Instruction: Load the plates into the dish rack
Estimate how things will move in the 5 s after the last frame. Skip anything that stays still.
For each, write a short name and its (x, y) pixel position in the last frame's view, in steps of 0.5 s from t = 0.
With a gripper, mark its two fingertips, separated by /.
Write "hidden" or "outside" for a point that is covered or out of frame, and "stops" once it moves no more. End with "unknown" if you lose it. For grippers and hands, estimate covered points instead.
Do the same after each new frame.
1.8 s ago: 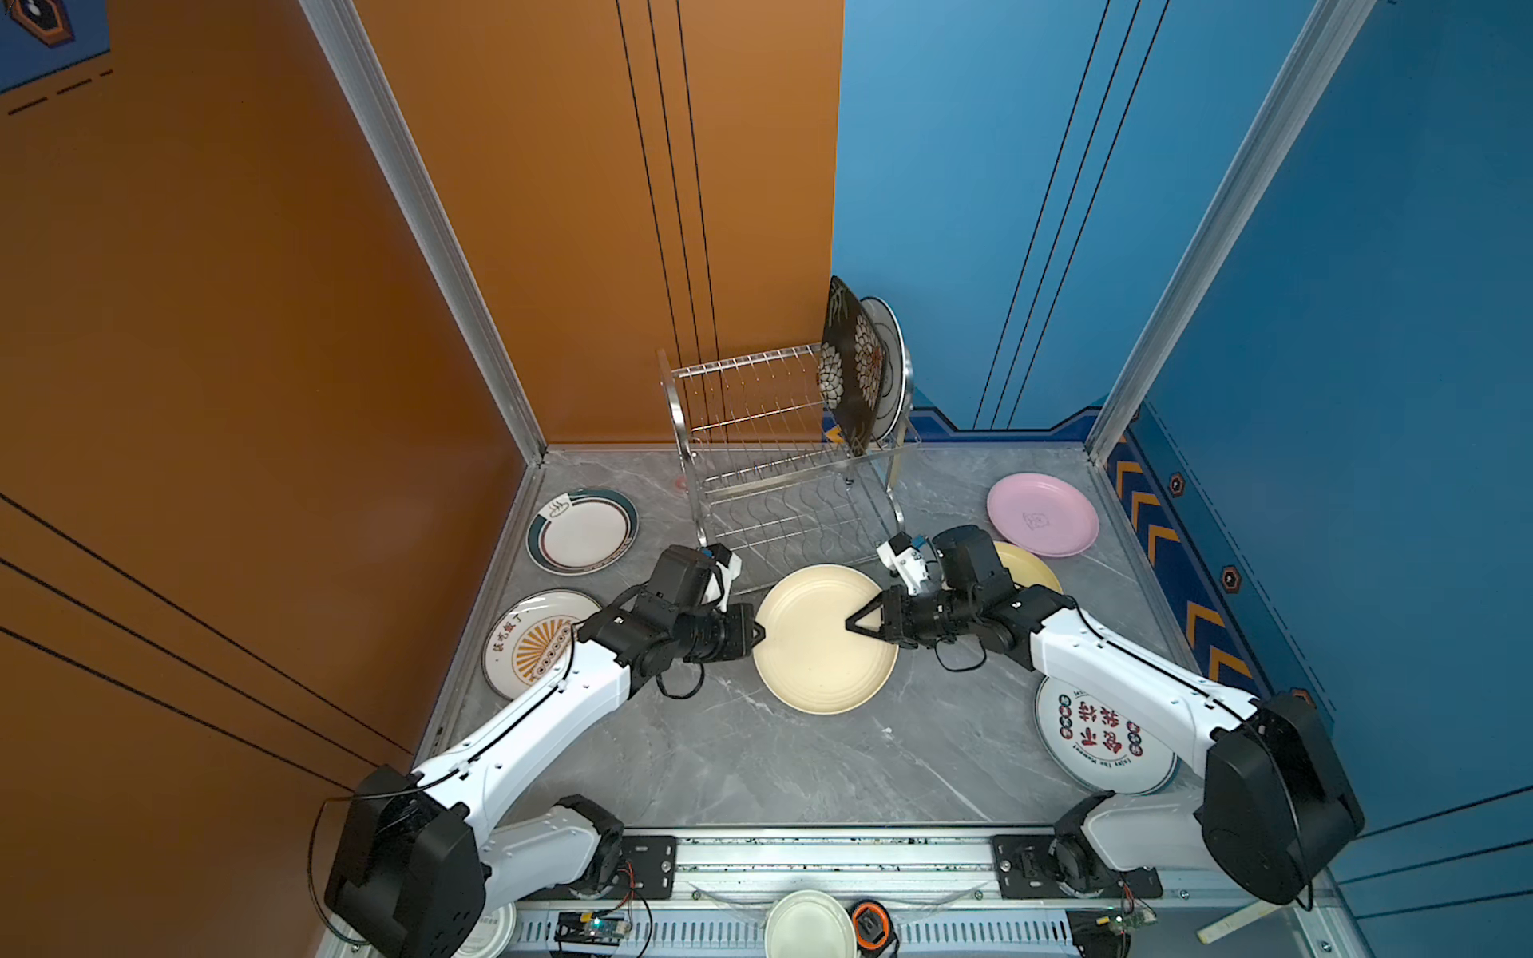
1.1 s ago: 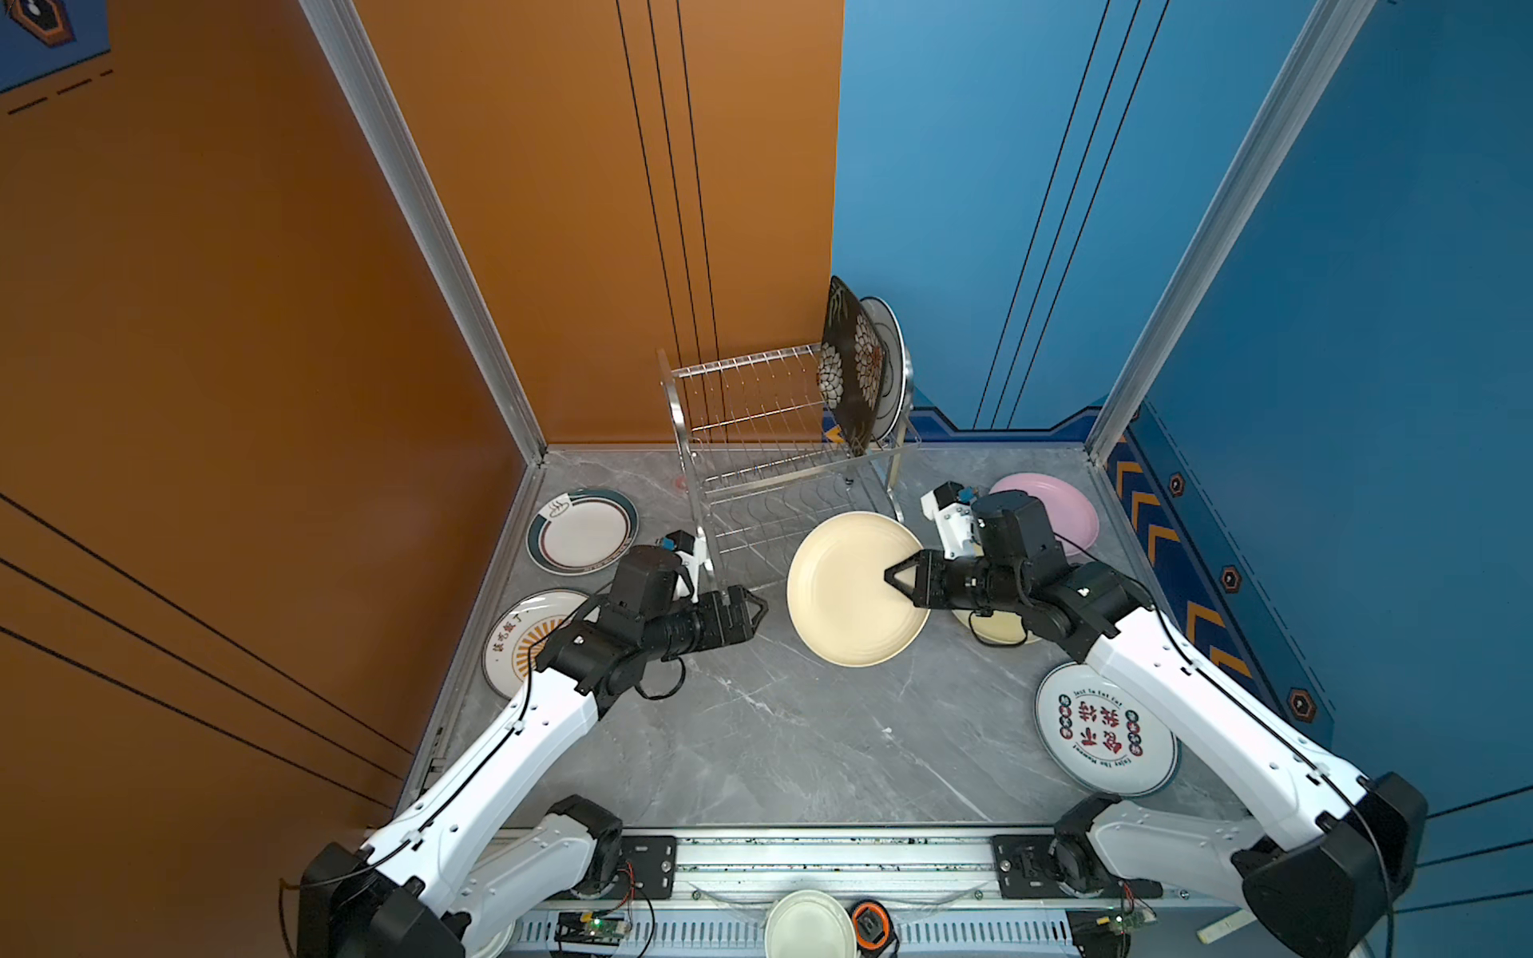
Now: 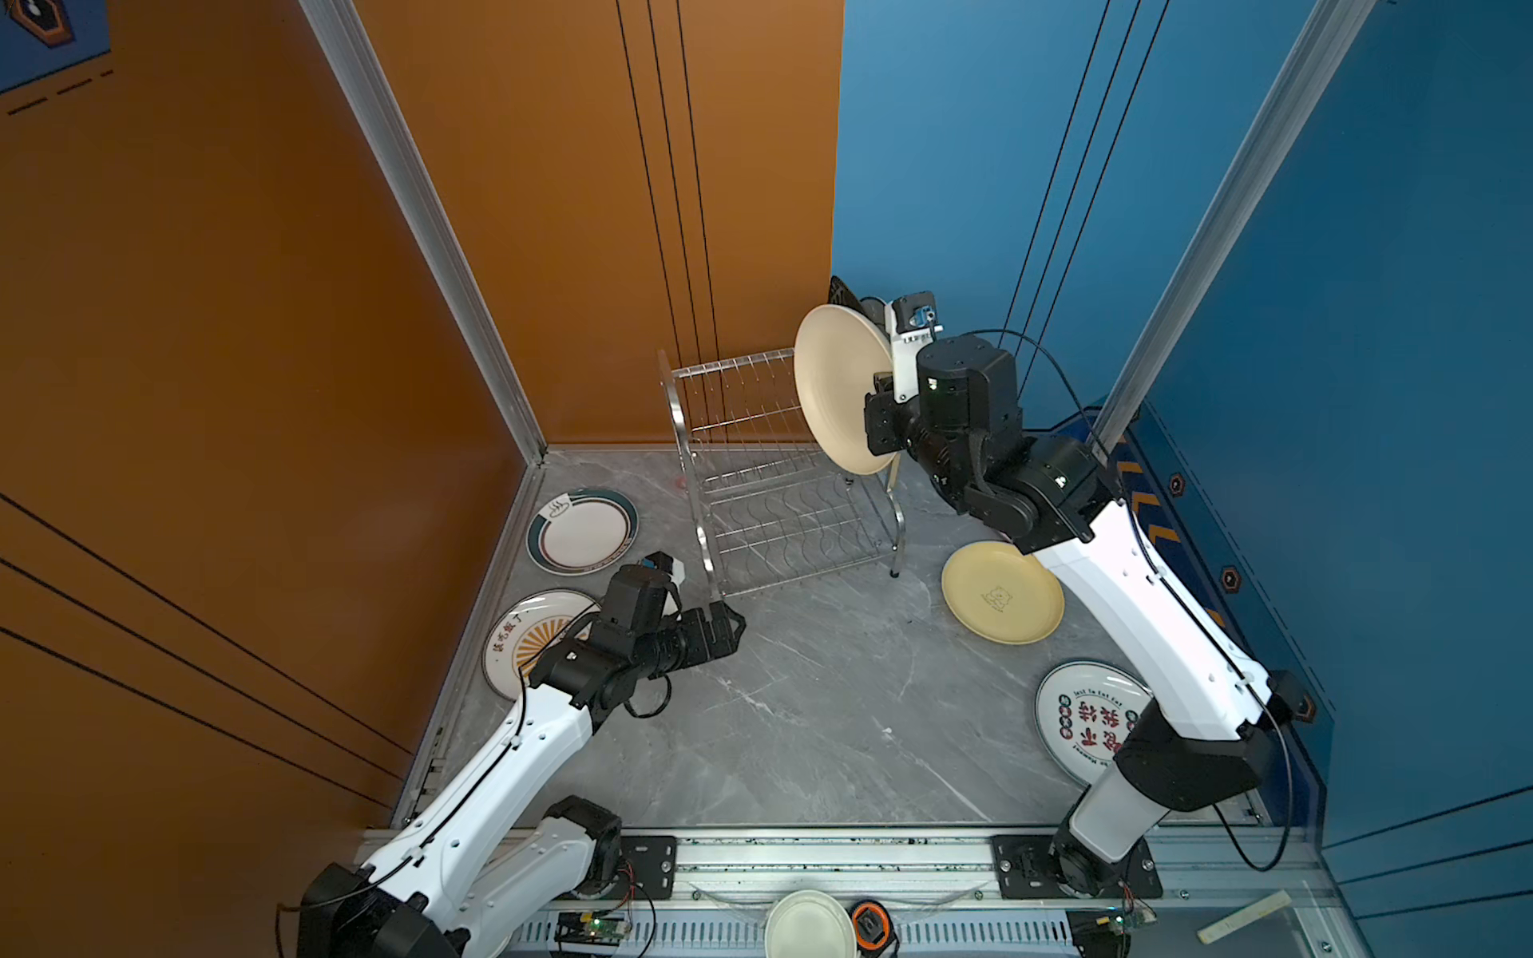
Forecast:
cream plate: (848, 390) (814, 352) (818, 352) (819, 356) (821, 366) (827, 373) (835, 376) stops
robot's left gripper: (690, 640)/(743, 622) (684, 637)/(736, 617) (679, 636)/(728, 614) (676, 636)/(725, 613) (675, 636)/(724, 613) (675, 639)/(723, 616) (673, 637)/(721, 615) (669, 639)/(717, 616) (620, 644)/(673, 613) (555, 620)/(603, 592) (503, 593)/(546, 571)
robot's right gripper: (878, 378)/(889, 376) (843, 342)/(854, 340) (847, 342)/(857, 340) (847, 344)/(857, 343) (847, 357)/(856, 355) (852, 359)/(862, 358) (835, 367)/(865, 361) (830, 368)/(882, 358) (844, 401)/(902, 390) (887, 512)/(944, 505) (909, 538)/(965, 538)

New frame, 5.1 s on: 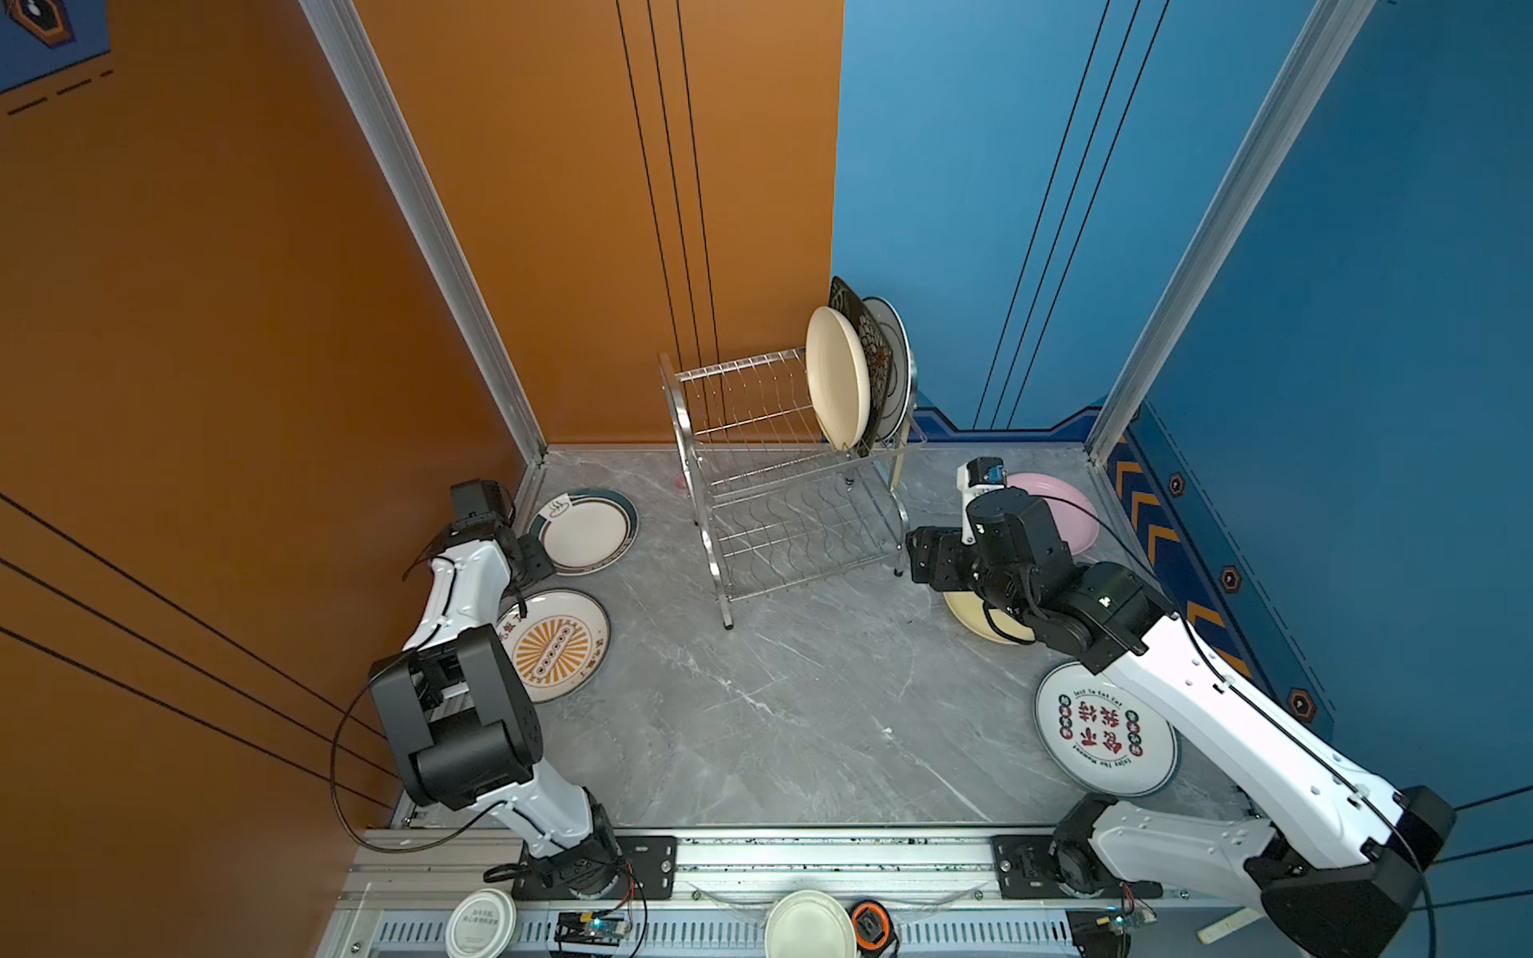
white plate with orange sunburst: (546, 644) (546, 644) (546, 644) (546, 644) (577, 675) (601, 690) (625, 705) (659, 717) (707, 726) (728, 729) (744, 730)
robot's left gripper: (499, 590)/(538, 568) (497, 586)/(530, 568) (498, 597)/(529, 579) (502, 611)/(531, 591) (526, 644)/(555, 620) (580, 669)/(610, 644) (554, 697)/(596, 648) (582, 699)/(626, 654) (637, 705)/(684, 666) (681, 723)/(735, 691) (679, 740)/(717, 721)
robot's right gripper: (908, 538)/(964, 539) (907, 543)/(963, 544) (913, 543)/(969, 546) (920, 542)/(977, 546) (931, 552)/(988, 556) (939, 563)/(996, 567) (948, 566)/(1004, 571) (955, 566)/(1013, 571) (967, 578)/(1025, 586) stops

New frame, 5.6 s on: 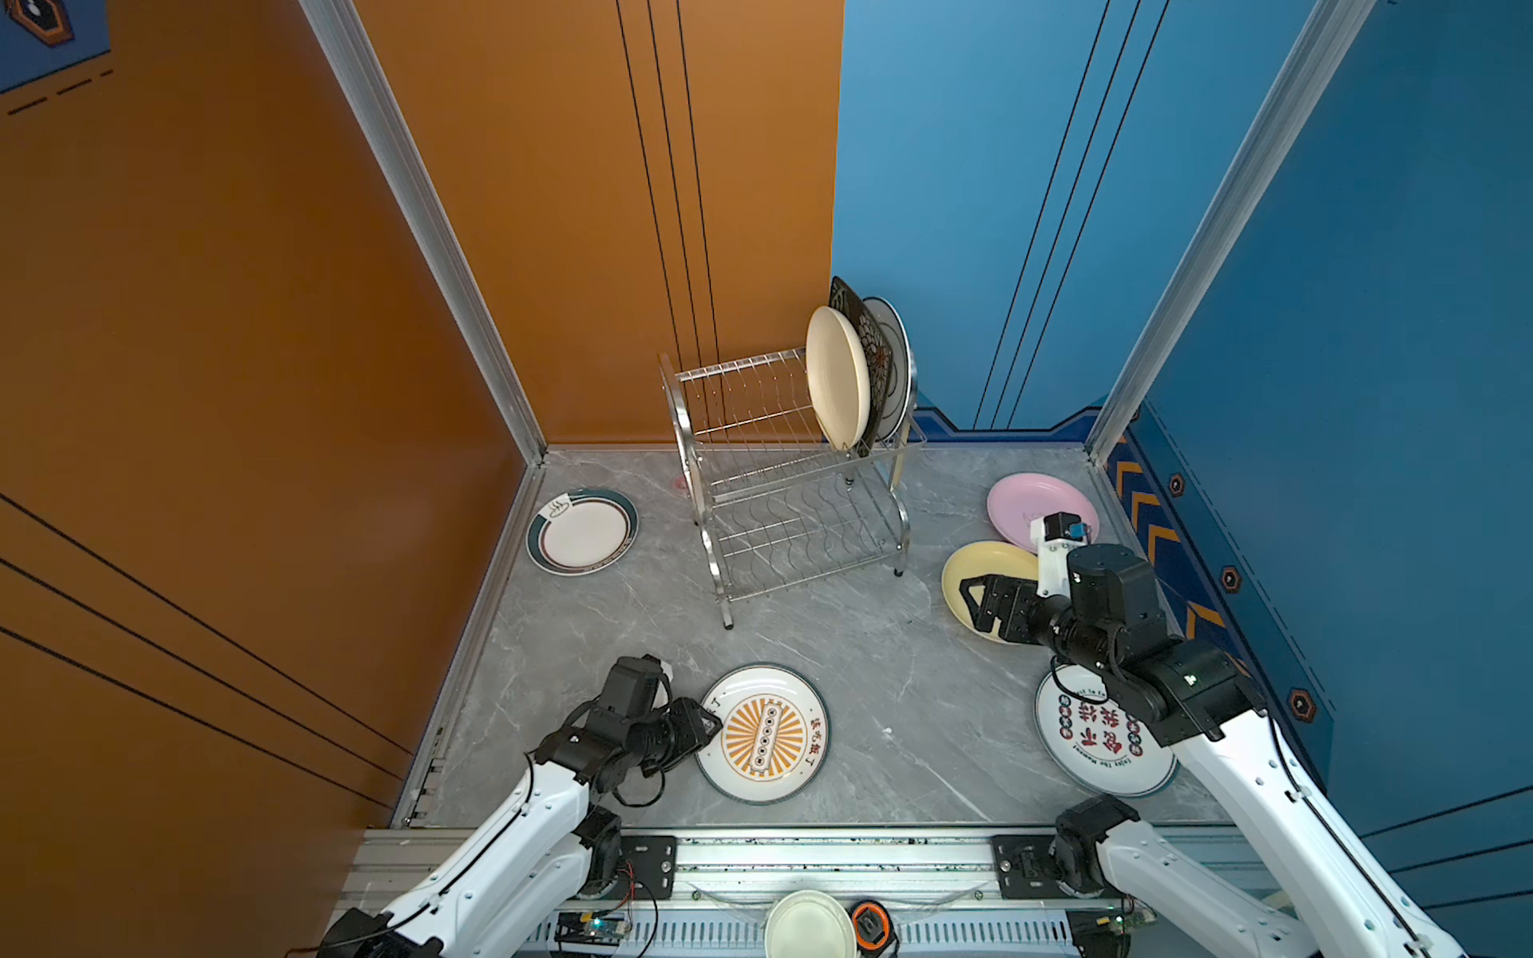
white plate with orange sunburst: (762, 730) (774, 721) (783, 687) (831, 637) (845, 623) (851, 621) (866, 592) (873, 510) (824, 412) (799, 358) (798, 352)
robot's left gripper: (701, 740)/(721, 727) (715, 732)/(719, 730) (726, 694)/(729, 692) (770, 638)/(772, 636) (787, 622)/(790, 621) (784, 622)/(794, 616) (739, 621)/(775, 601) (701, 628)/(747, 605) (694, 627)/(740, 604) (685, 626)/(731, 601) (682, 624)/(726, 599)
robot's right gripper: (963, 586)/(1017, 593) (960, 587)/(1013, 594) (920, 619)/(966, 626) (876, 621)/(907, 632) (868, 615)/(882, 622) (872, 614)/(875, 616) (895, 587)/(899, 588) (914, 494)/(920, 494) (849, 400)/(857, 399) (819, 350)/(828, 348) (822, 347)/(829, 346)

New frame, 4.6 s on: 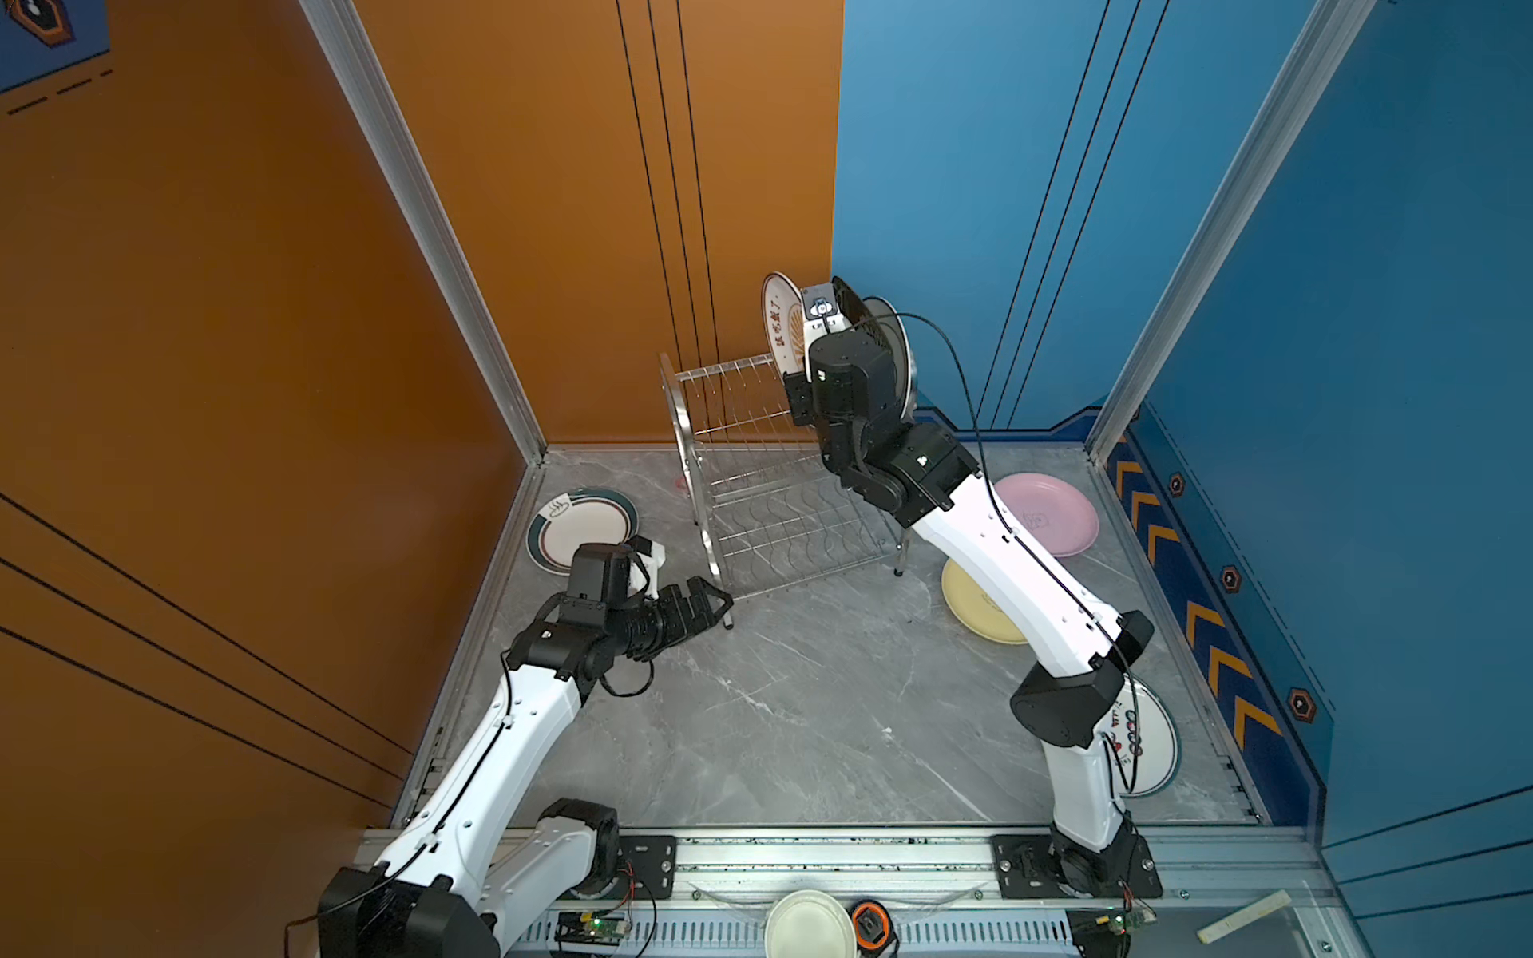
white plate with orange sunburst: (795, 350) (798, 352) (802, 354) (808, 366) (811, 377) (819, 378) stops
robot's left gripper: (685, 626)/(730, 601) (682, 624)/(726, 599) (681, 624)/(725, 599) (680, 624)/(724, 598) (680, 624)/(724, 598) (679, 622)/(723, 597) (680, 622)/(724, 596) (688, 625)/(733, 602) (705, 634)/(754, 616) (716, 643)/(765, 628) (730, 650)/(780, 636)
robot's right gripper: (821, 347)/(829, 345) (819, 350)/(827, 348) (828, 347)/(835, 346) (831, 355)/(838, 353) (826, 369)/(838, 367) (819, 375)/(844, 370) (824, 365)/(860, 358) (836, 376)/(882, 367) (896, 450)/(947, 442) (1045, 555)/(1097, 573) (1137, 644)/(1187, 697)

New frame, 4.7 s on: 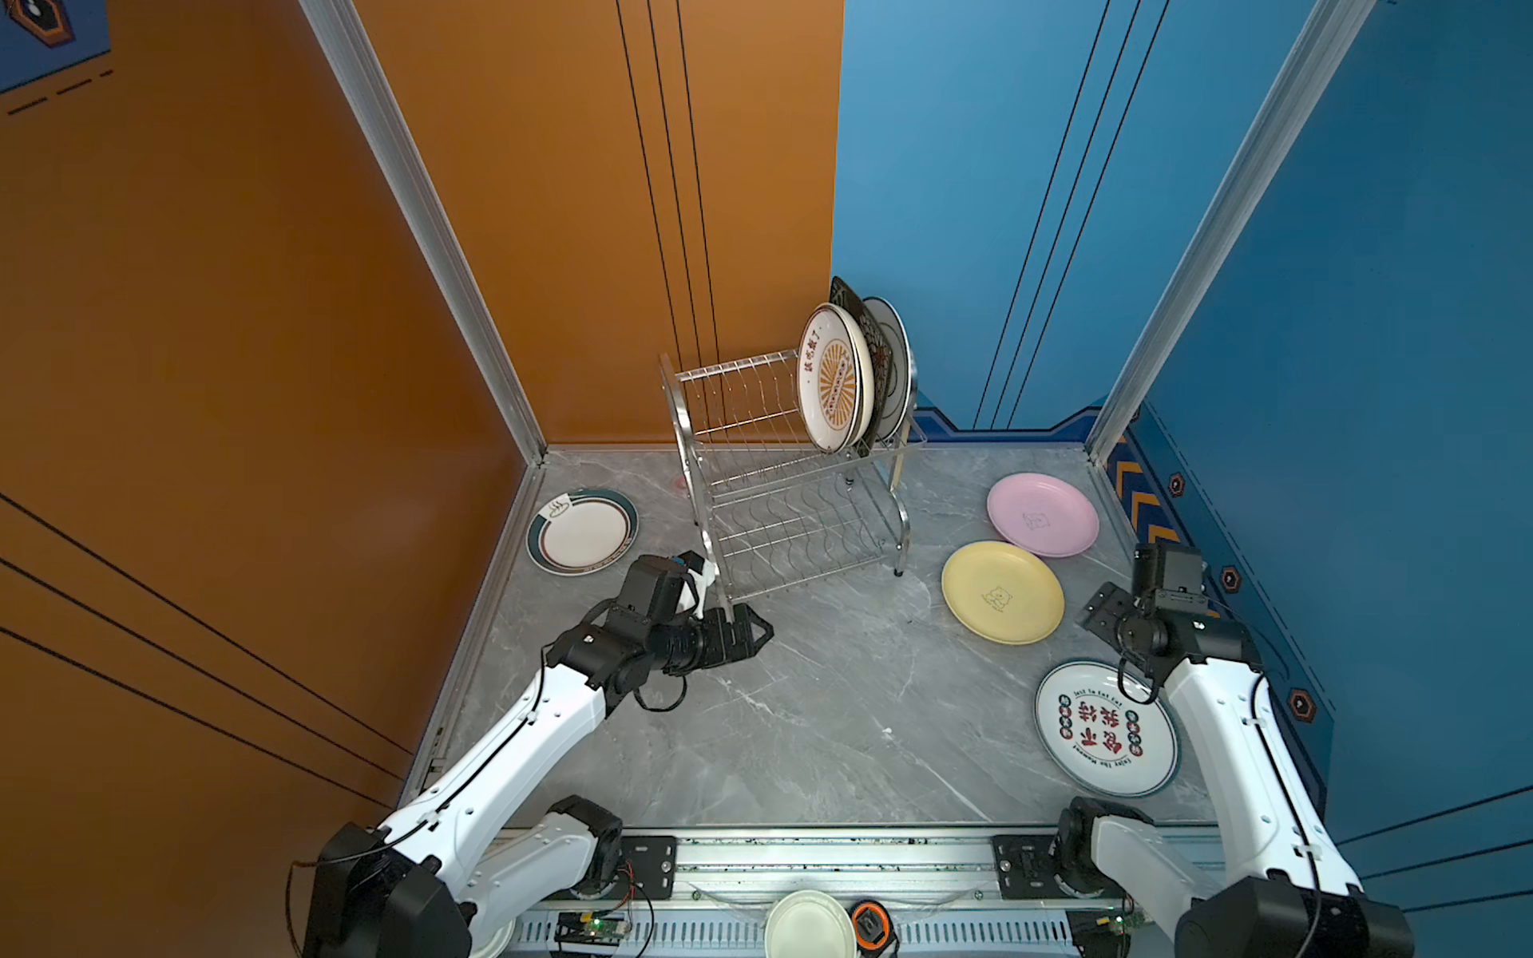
white plate with red characters: (1107, 726) (1107, 726) (1107, 726) (1099, 724) (1064, 720) (1005, 716) (940, 711) (904, 707) (902, 707) (901, 707) (888, 699)
robot's right gripper: (1095, 612)/(1148, 650) (1152, 656)/(1201, 711) (1148, 672)/(1194, 733) (1136, 672)/(1176, 732) (1101, 657)/(1139, 714) (1026, 658)/(1068, 710) (966, 665)/(1009, 714) (925, 668)/(968, 707) (943, 707)/(974, 733) (941, 708)/(959, 721) (938, 711)/(940, 712)

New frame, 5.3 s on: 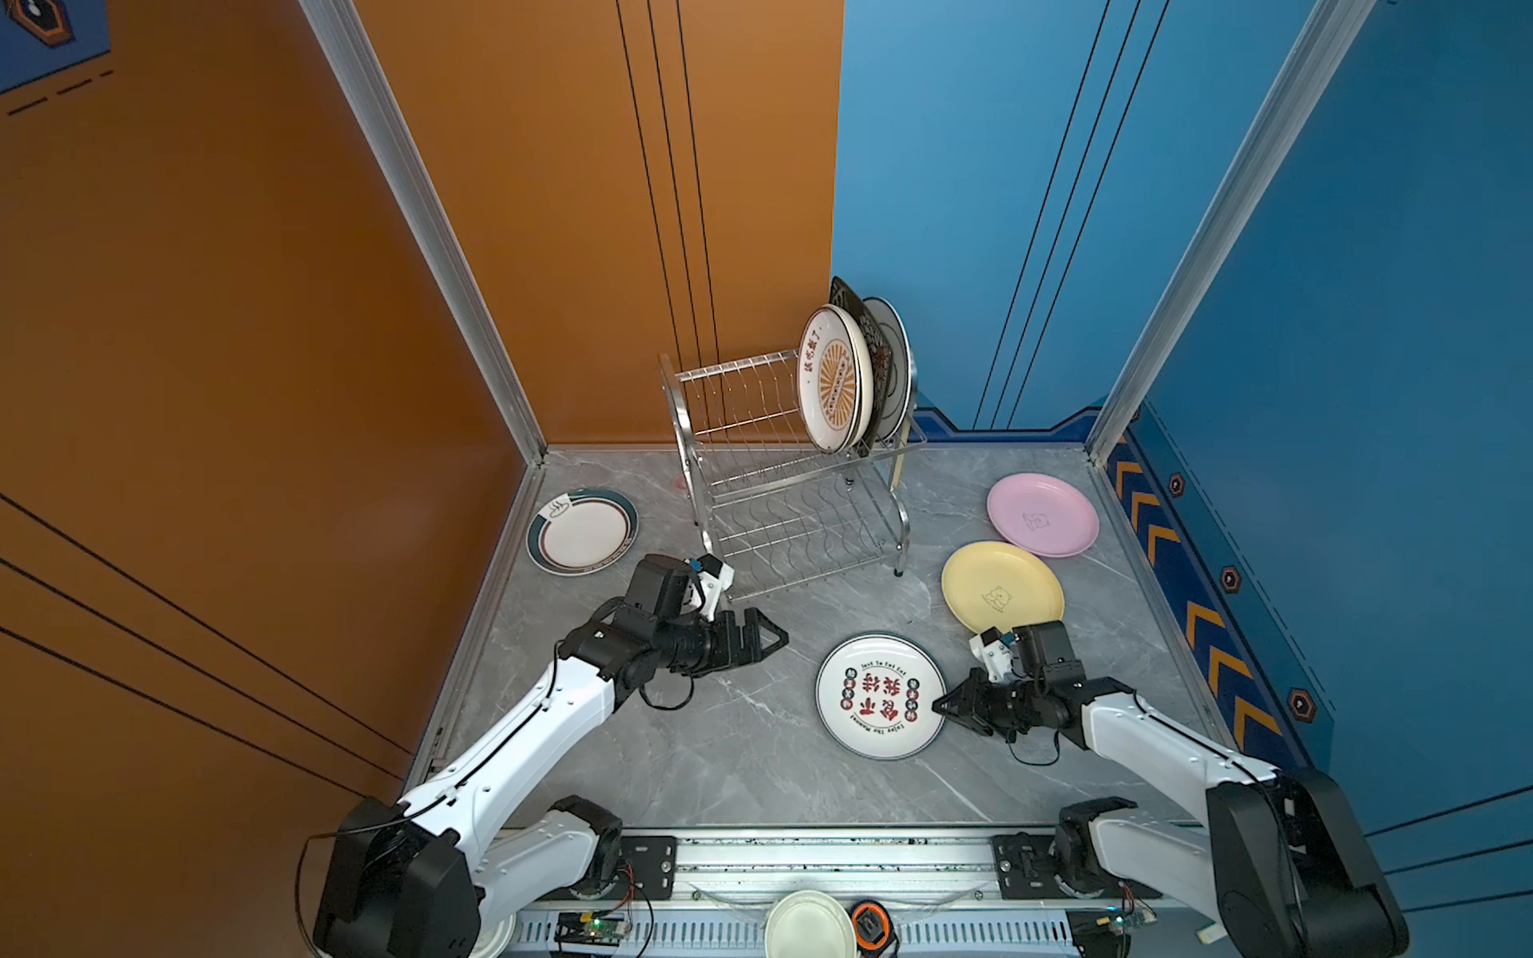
white plate with red characters: (881, 695) (870, 673) (836, 637) (819, 625) (813, 622) (812, 621) (821, 606) (849, 553) (855, 451) (829, 368) (812, 350)
robot's left gripper: (742, 652)/(786, 639) (755, 658)/(794, 645) (771, 645)/(797, 633) (781, 630)/(789, 625) (781, 624)/(784, 622) (782, 626)/(785, 624) (758, 633)/(777, 620) (717, 627)/(754, 608) (704, 624)/(747, 607) stops
robot's right gripper: (936, 710)/(937, 711) (926, 685)/(927, 686) (895, 646)/(897, 647) (873, 632)/(875, 633) (858, 622)/(867, 629) (833, 610)/(840, 616) (839, 613)/(841, 614) (885, 549)/(889, 549) (887, 442)/(893, 442) (857, 363)/(864, 362) (827, 343)/(834, 342)

